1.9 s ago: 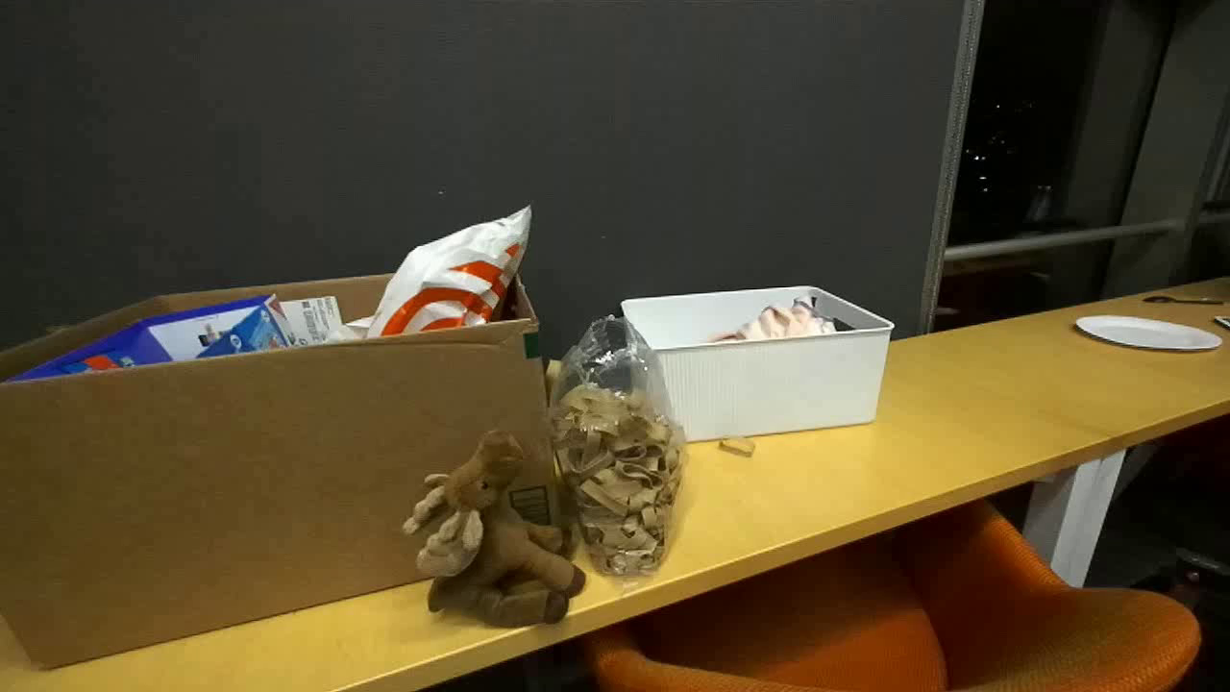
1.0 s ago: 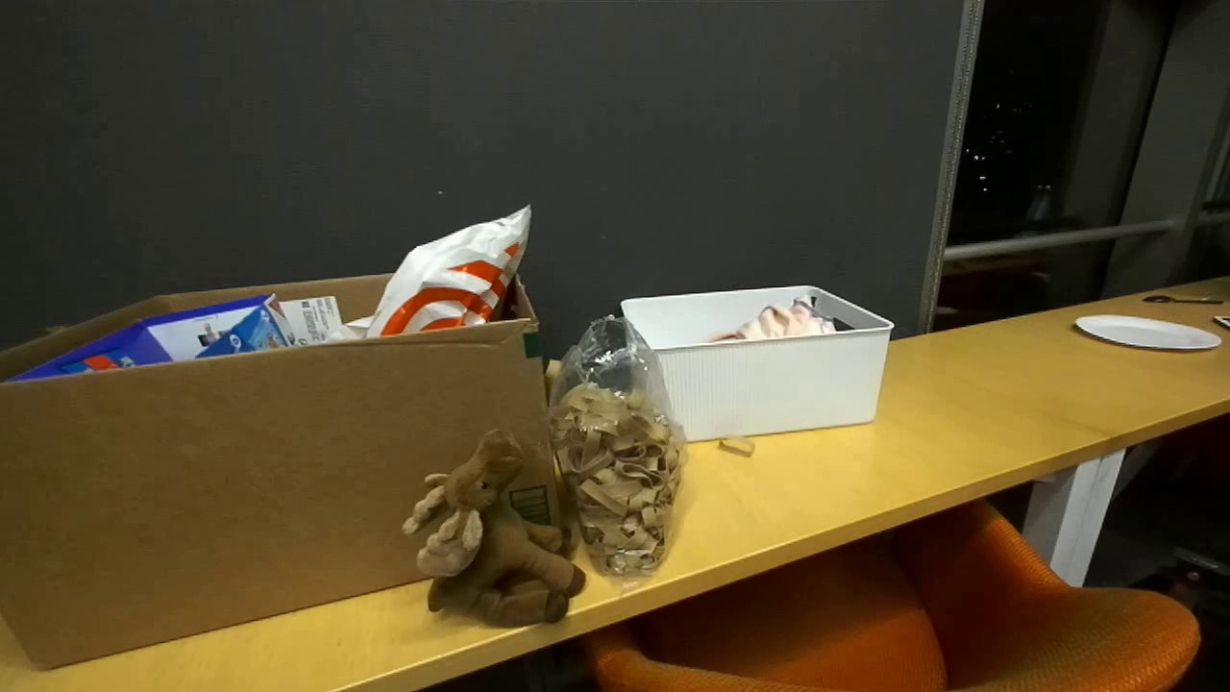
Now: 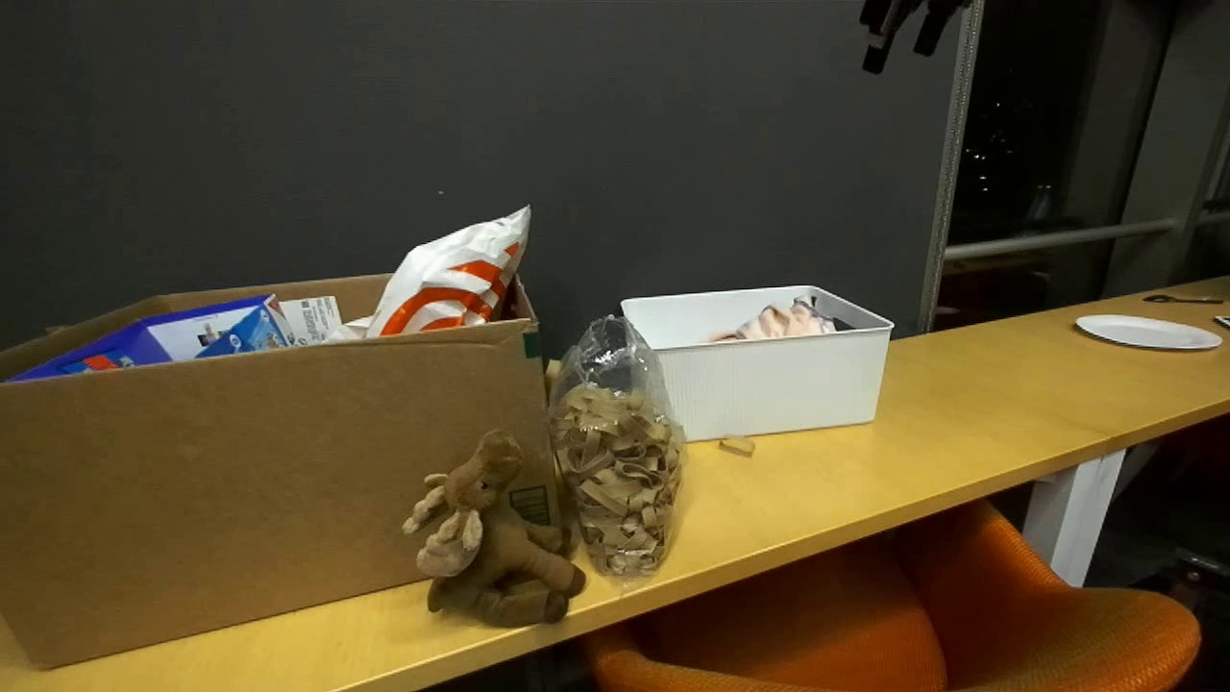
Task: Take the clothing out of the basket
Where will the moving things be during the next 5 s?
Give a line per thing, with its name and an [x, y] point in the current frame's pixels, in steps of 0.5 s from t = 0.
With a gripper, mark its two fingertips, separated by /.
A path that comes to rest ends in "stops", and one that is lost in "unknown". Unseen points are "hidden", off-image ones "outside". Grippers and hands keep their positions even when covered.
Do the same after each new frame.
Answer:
pale pink garment: [776, 346] [776, 346] [776, 346] [776, 347] [777, 348] [782, 336] [812, 290] [880, 218] [1002, 111] [1064, 124] [1037, 321]
purple checkered garment: hidden hidden hidden hidden hidden hidden hidden [792, 344] [850, 308] [857, 338] [839, 392]
gripper: [923, 54]/[876, 71] [868, 165]/[826, 180] [819, 272]/[779, 286] [825, 317]/[787, 330] [822, 344]/[805, 350] [818, 337]/[813, 339] [843, 239]/[836, 241] [927, 137]/[918, 139] outside outside [1025, 201]/[1019, 206]

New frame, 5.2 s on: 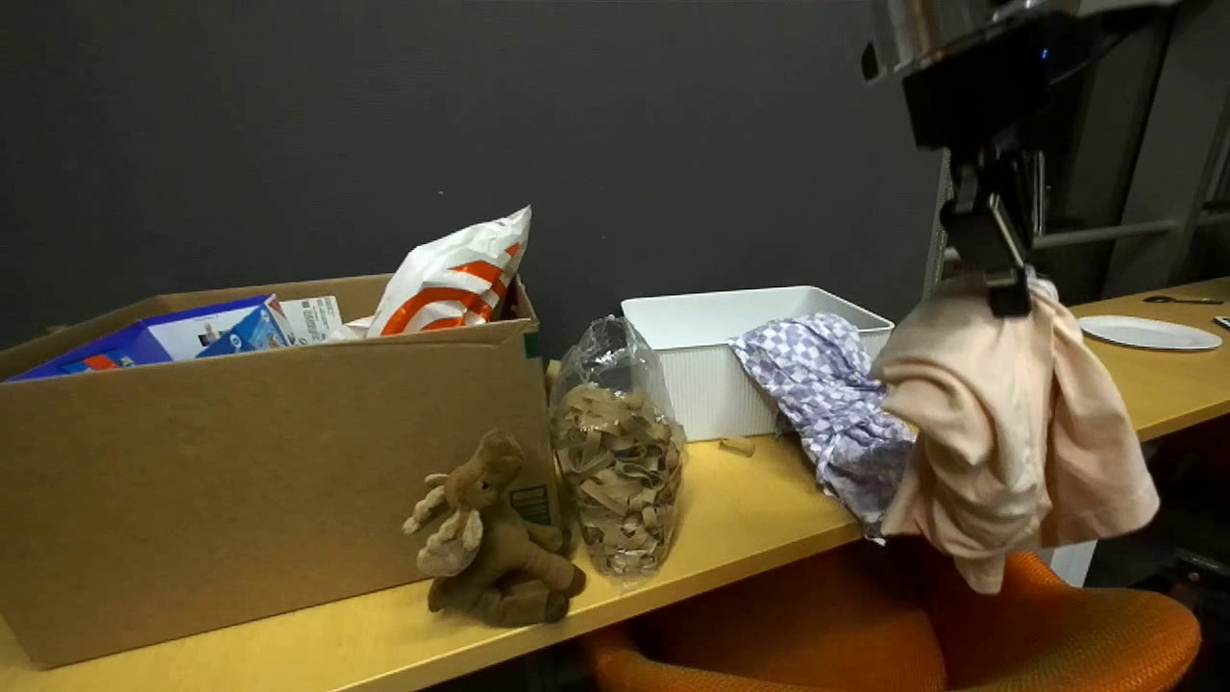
pale pink garment: [1013, 427] [979, 499] [946, 571] [923, 634] [920, 676] [936, 675] stops
gripper: [1018, 302]/[1014, 309] [982, 415]/[982, 422] [926, 474]/[929, 480] [968, 518]/[979, 530] [953, 484]/[985, 523] [932, 284]/[935, 314] [921, 210]/[894, 231] [893, 263]/[844, 284] [914, 301]/[854, 321] [927, 321]/[867, 342] [892, 327]/[835, 347]

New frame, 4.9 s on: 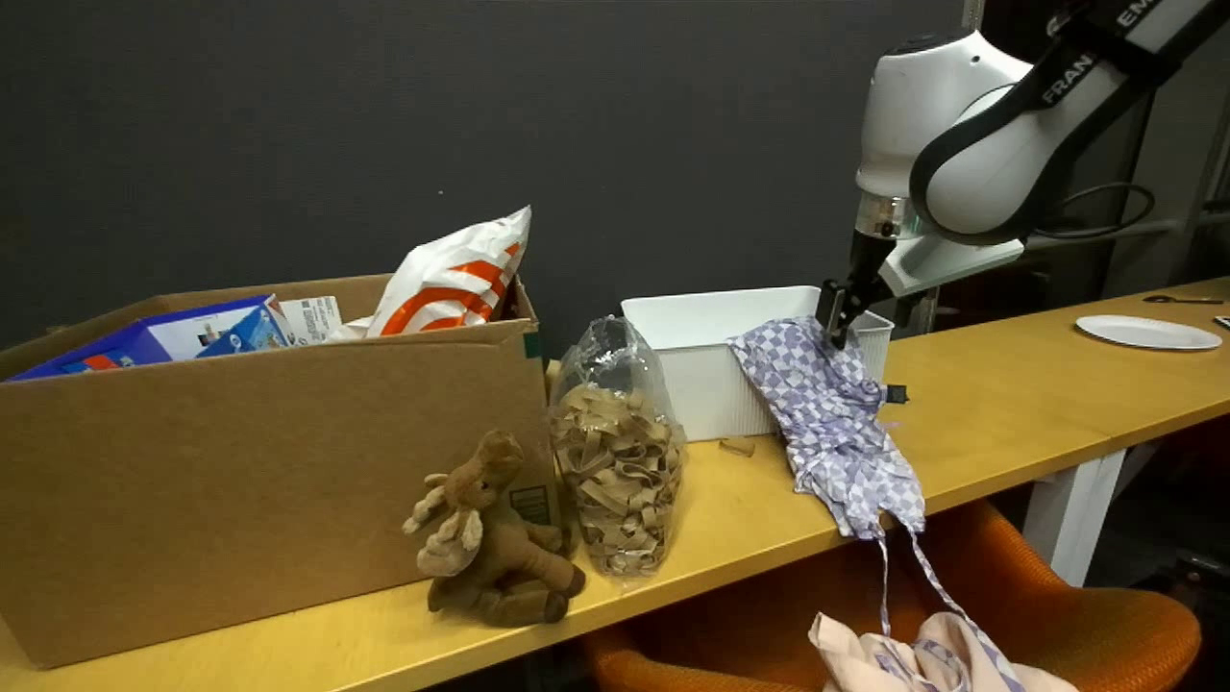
purple checkered garment: [832, 417] [832, 417] [832, 419] [836, 414] [843, 365] [843, 319] [832, 375] [850, 461] [858, 516] [880, 553] [876, 589]
gripper: [898, 325]/[840, 345] [875, 336]/[821, 356] [861, 349]/[833, 361] [850, 352]/[847, 354] [853, 272]/[850, 273] [869, 193]/[865, 195] [872, 234]/[868, 236] [868, 358]/[865, 361] [884, 393]/[881, 397] [936, 444]/[936, 448] [1024, 541]/[1028, 554]

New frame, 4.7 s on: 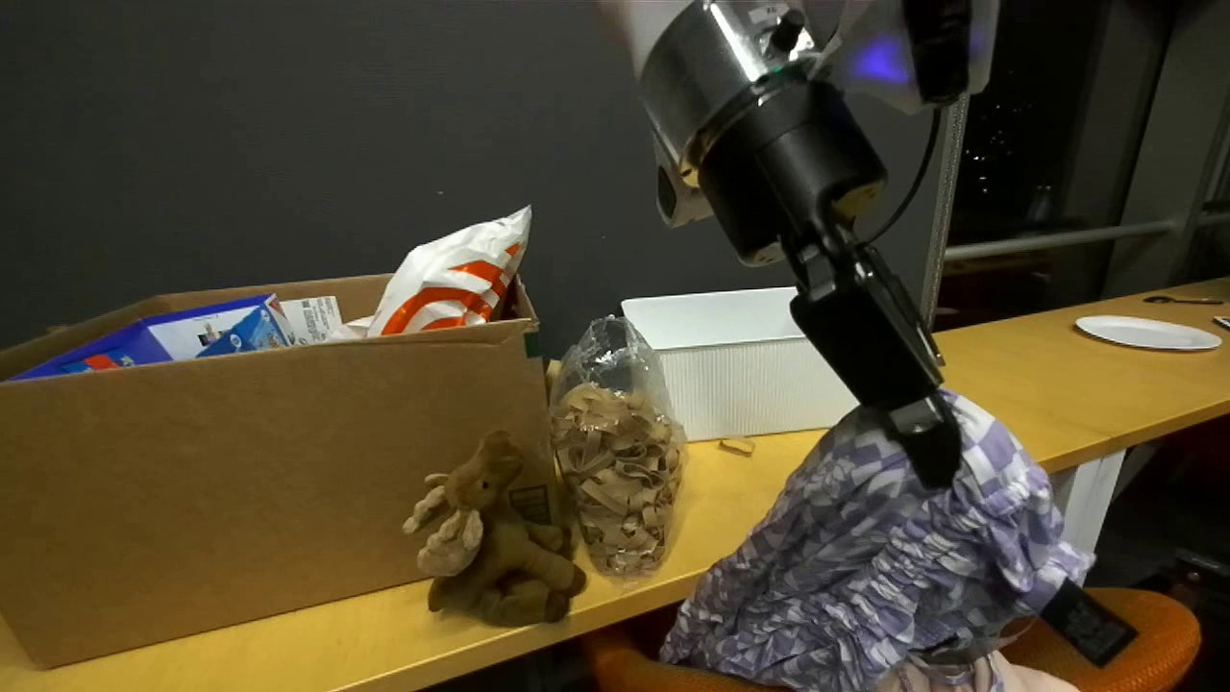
purple checkered garment: [888, 565] [871, 600] [853, 636] [842, 659] stops
gripper: [955, 465]/[955, 469] [1031, 557]/[1044, 592] [969, 442]/[980, 505] [904, 219]/[867, 226] [862, 195]/[824, 211] [813, 218]/[774, 241] [807, 280]/[765, 300] [802, 324]/[759, 338] [792, 350]/[746, 359] [792, 342]/[742, 346] [823, 328]/[770, 327]

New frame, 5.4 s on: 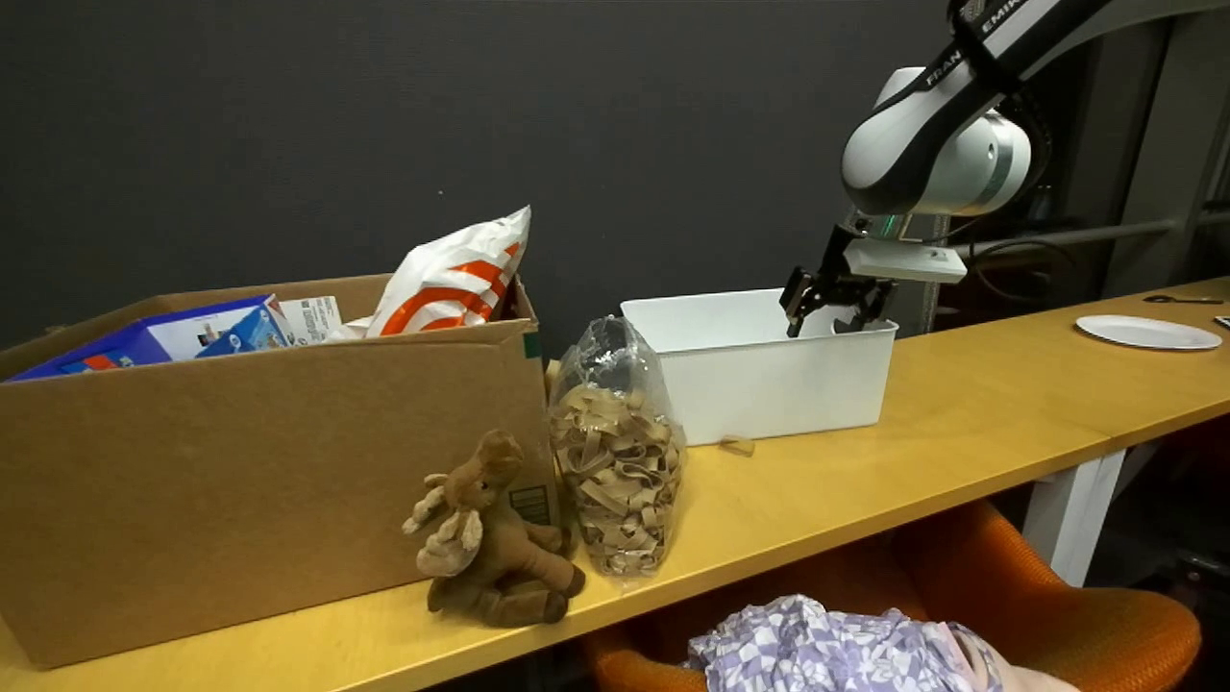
navy blue garment: hidden hidden hidden hidden hidden hidden hidden hidden hidden [832, 361] [851, 322]
white plastic basket: [761, 365] [765, 369] [778, 383] [792, 396] stops
small tan scrap: [736, 446] [732, 448] [734, 464] [736, 481] stops
gripper: [848, 342]/[794, 339] [843, 355]/[788, 352] [842, 380]/[785, 378] [855, 388]/[794, 388] [858, 362]/[801, 362] [866, 384]/[813, 387] [854, 416]/[805, 422] [833, 420]/[810, 423] [827, 400]/[821, 401] [848, 301]/[842, 302] [846, 221]/[840, 222]

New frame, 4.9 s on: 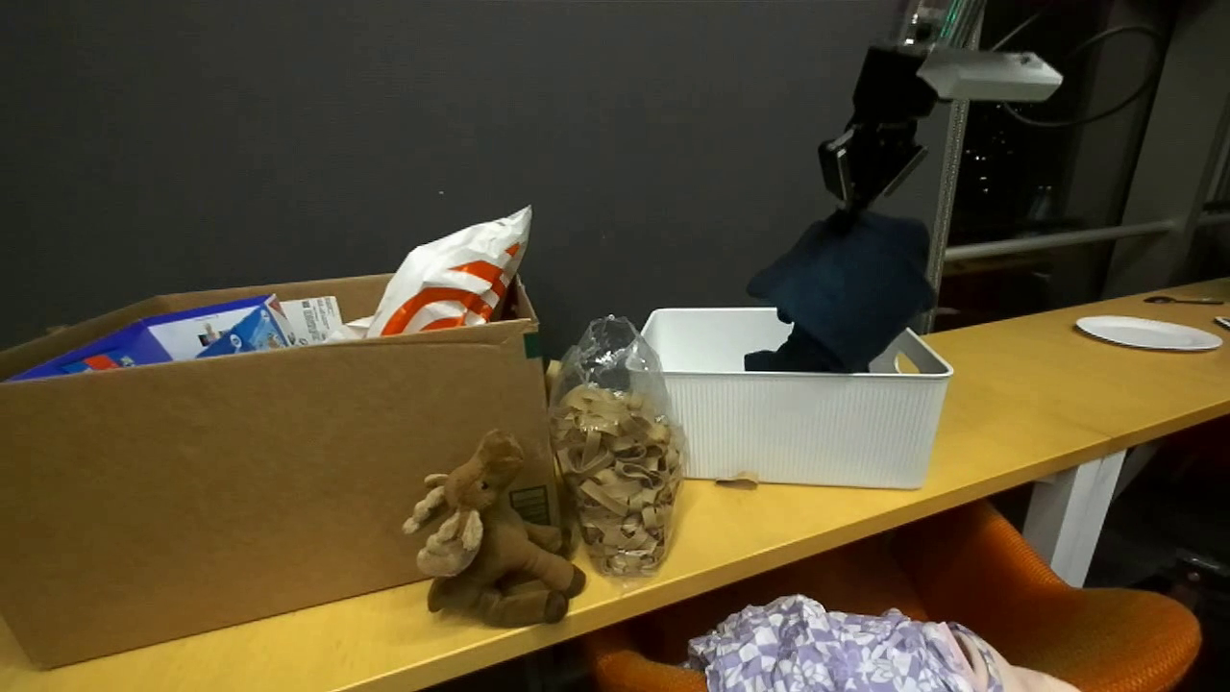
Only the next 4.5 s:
navy blue garment: [842, 311] [914, 391] [986, 470] [1051, 546] [1017, 574] [988, 597] [982, 604] [975, 610] stops
gripper: [848, 229]/[841, 230] [831, 175]/[824, 175] [927, 164]/[922, 162] [1027, 405]/[1024, 409] [991, 469]/[990, 474] [898, 505]/[899, 511] [874, 538]/[885, 563] [838, 400]/[850, 454] [831, 277]/[813, 334] [874, 231]/[836, 290]

